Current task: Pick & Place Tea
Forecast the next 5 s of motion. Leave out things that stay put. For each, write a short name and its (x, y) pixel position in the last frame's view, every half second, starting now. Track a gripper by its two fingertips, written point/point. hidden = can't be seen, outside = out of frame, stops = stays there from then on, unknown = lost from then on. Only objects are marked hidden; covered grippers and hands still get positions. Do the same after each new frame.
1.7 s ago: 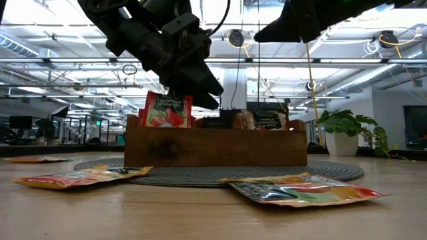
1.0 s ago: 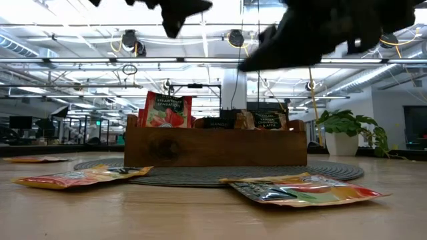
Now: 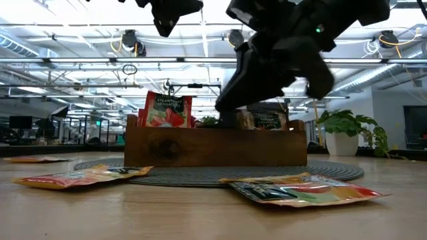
yellow mango tea packet: (38, 159) (38, 159) (38, 159) (38, 159) (38, 159) (38, 159) (38, 159) (38, 159) (36, 159) (34, 159) (70, 126)
robot's left gripper: (206, 5)/outside (206, 5)/outside (206, 5)/outside (206, 5)/outside (206, 5)/outside (198, 18)/outside (153, 51)/(156, 41) (58, 104)/(76, 102) (38, 137)/(57, 143) (26, 172)/(50, 175) (37, 172)/(38, 173)
robot's right gripper: (223, 107)/(223, 107) (226, 119)/(226, 119) (223, 120)/(223, 120) (222, 112)/(222, 112) (216, 108)/(216, 108) (223, 78)/(223, 78) (282, 34)/(280, 40) (311, 25)/(304, 37) stops

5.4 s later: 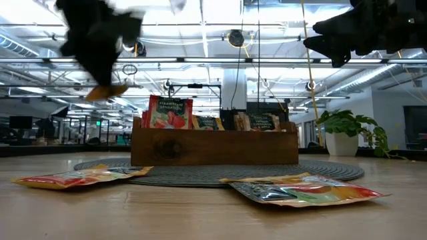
yellow mango tea packet: (107, 92) (169, 70) (230, 48) (248, 47) (249, 48) (241, 54) (233, 80) (228, 98) (224, 114) (221, 131) (220, 134)
robot's left gripper: (108, 104)/(108, 104) (208, 64)/(208, 64) (237, 49)/(237, 50) (248, 48)/(248, 49) (252, 48)/(252, 49) outside outside outside stops
robot's right gripper: (310, 26)/(303, 38) (283, 37)/(279, 51) (255, 48)/(251, 63) (259, 35)/(250, 51) (255, 47)/(255, 47) (251, 55)/(251, 55) (243, 69)/(243, 69) (238, 107)/(238, 107) (237, 114)/(237, 114) (232, 106)/(227, 107) (256, 73)/(244, 83)

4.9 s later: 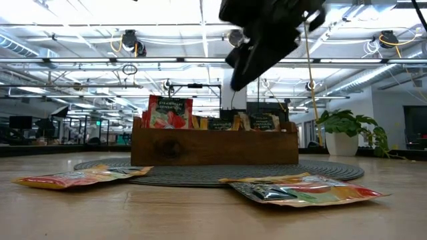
yellow mango tea packet: (83, 177) (83, 177) (83, 177) (83, 177) (83, 177) (83, 177) (81, 177) (60, 179) (44, 177) (90, 145) (152, 106)
robot's left gripper: outside outside outside (156, 8)/outside (109, 113)/(125, 102) (132, 148)/(148, 145) (72, 179)/(112, 183) (51, 193)/(108, 203) (17, 229)/(51, 238) (75, 169)/(77, 170) (199, 63)/(200, 64)
robot's right gripper: (246, 83)/(237, 90) (265, 51)/(249, 63) (292, 17)/(285, 26) outside outside outside outside outside outside outside/(317, 2) (292, 24)/(285, 32)

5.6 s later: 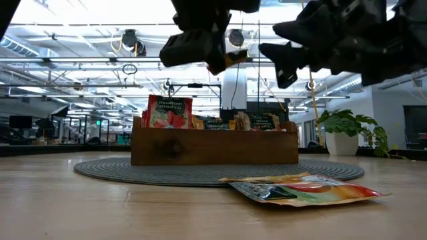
yellow mango tea packet: (225, 59) (231, 54) (234, 52) (237, 53) (225, 73) (242, 53) (228, 77) (213, 100) (221, 108) (226, 115) (223, 126)
robot's left gripper: (222, 67)/(222, 69) (235, 60)/(234, 62) (235, 59)/(234, 61) (236, 61)/(235, 64) (227, 22)/(228, 25) outside outside outside outside stops
robot's right gripper: (269, 33)/(259, 48) (250, 43)/(238, 62) (244, 41)/(236, 56) (241, 43)/(241, 43) (239, 65)/(239, 65) (254, 46)/(254, 46) (236, 79)/(236, 79) (233, 87)/(233, 87) (238, 94)/(238, 94) (238, 95)/(238, 95) (231, 101)/(231, 101)

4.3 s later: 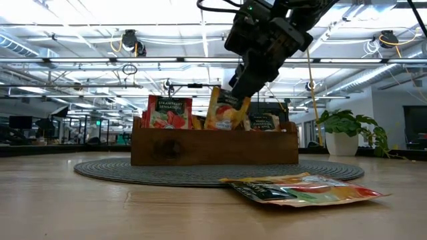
yellow mango tea packet: (226, 112) (225, 120) (220, 134) (220, 134) (220, 134) (220, 134) (220, 134) (222, 134) hidden hidden (225, 133)
yellow mango tea packet: (303, 190) (303, 190) (303, 190) (303, 190) (303, 190) (303, 190) (303, 190) (319, 191) (330, 195) (339, 201) (356, 209)
round grey placemat: (219, 171) (219, 171) (219, 171) (219, 171) (219, 171) (219, 171) (219, 171) (220, 171) (222, 172) (224, 173) (227, 174)
robot's left gripper: outside outside outside outside outside (209, 36)/(209, 28) (257, 122)/(277, 98) (273, 188)/(317, 196) (263, 207)/(296, 229) (249, 211)/(261, 223) (348, 68)/(348, 68)
robot's right gripper: (237, 93)/(237, 93) (235, 100)/(235, 100) (230, 98)/(227, 102) (236, 32)/(228, 46) outside/(278, 12) (308, 13)/(295, 25) (309, 19)/(296, 30) (308, 14)/(295, 25) stops

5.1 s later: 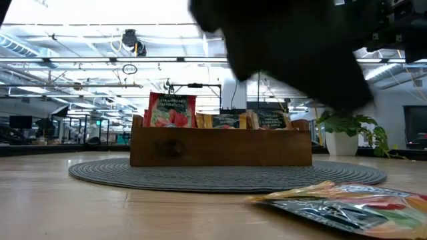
yellow mango tea packet: (358, 209) (358, 209) (358, 209) (358, 209) (391, 214) (228, 209) (135, 177) (135, 177) (135, 177) (135, 176) (133, 173)
robot's left gripper: (371, 89)/(371, 89) outside (297, 233)/(297, 233) (323, 173)/(324, 173) (336, 229)/(336, 229) outside (108, 131)/(108, 132) (112, 141)/(115, 145) (125, 171)/(139, 196) (123, 179)/(134, 198) (115, 196)/(115, 198)

